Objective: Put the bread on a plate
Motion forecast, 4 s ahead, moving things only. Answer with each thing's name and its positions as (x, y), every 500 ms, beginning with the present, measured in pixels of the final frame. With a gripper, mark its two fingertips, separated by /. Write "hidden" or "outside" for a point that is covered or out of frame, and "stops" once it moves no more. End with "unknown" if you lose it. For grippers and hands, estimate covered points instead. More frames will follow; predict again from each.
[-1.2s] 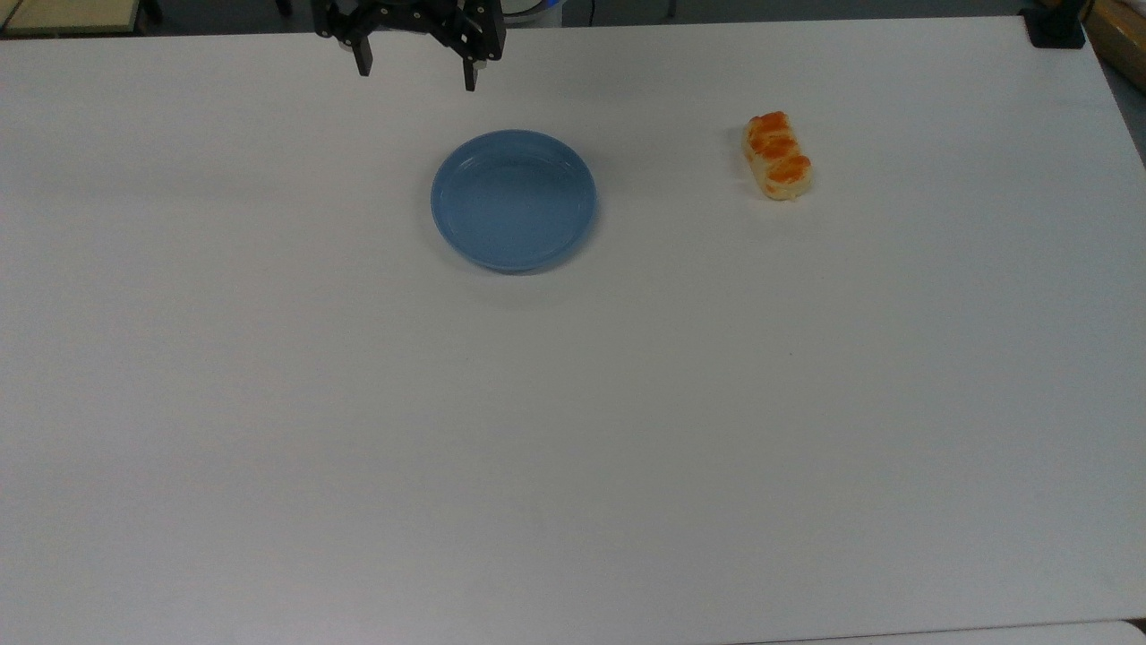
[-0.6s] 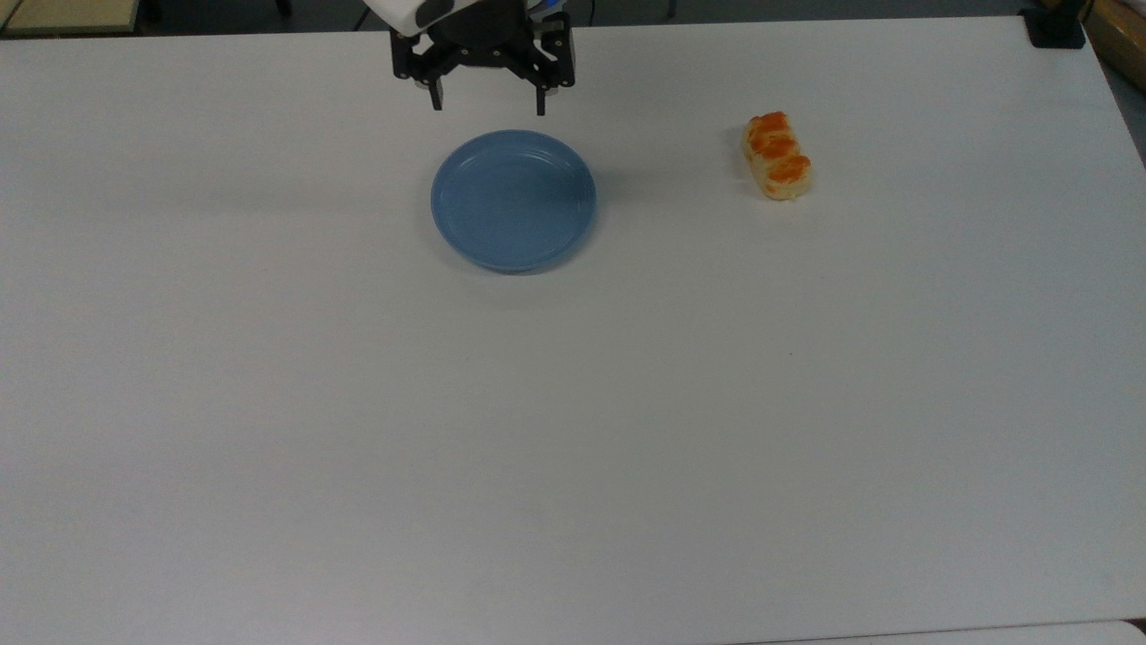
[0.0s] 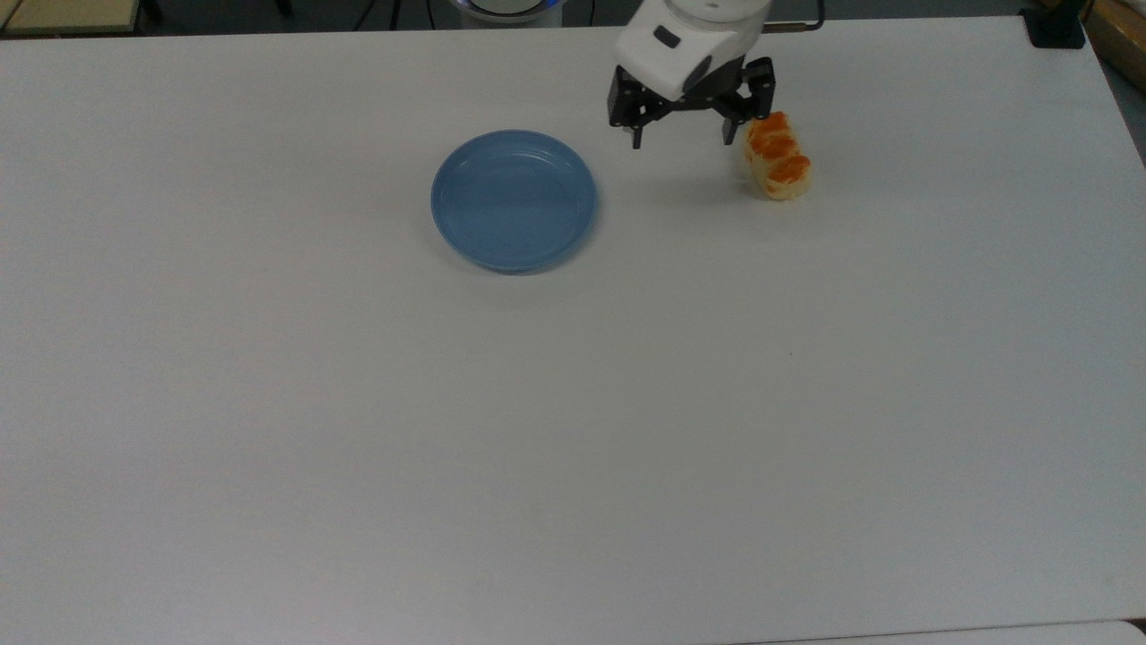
toasted bread roll: (777, 156) (777, 156) (776, 155) (775, 150) (775, 143) (669, 149) (509, 172) (468, 198) (467, 206)
gripper: (641, 140)/(725, 137) (754, 146)/(828, 137) (772, 159)/(839, 152) (758, 164)/(803, 158) (765, 162)/(797, 158) (664, 151)/(702, 149) (473, 181)/(514, 181) (452, 180)/(508, 180) (404, 97)/(494, 109)

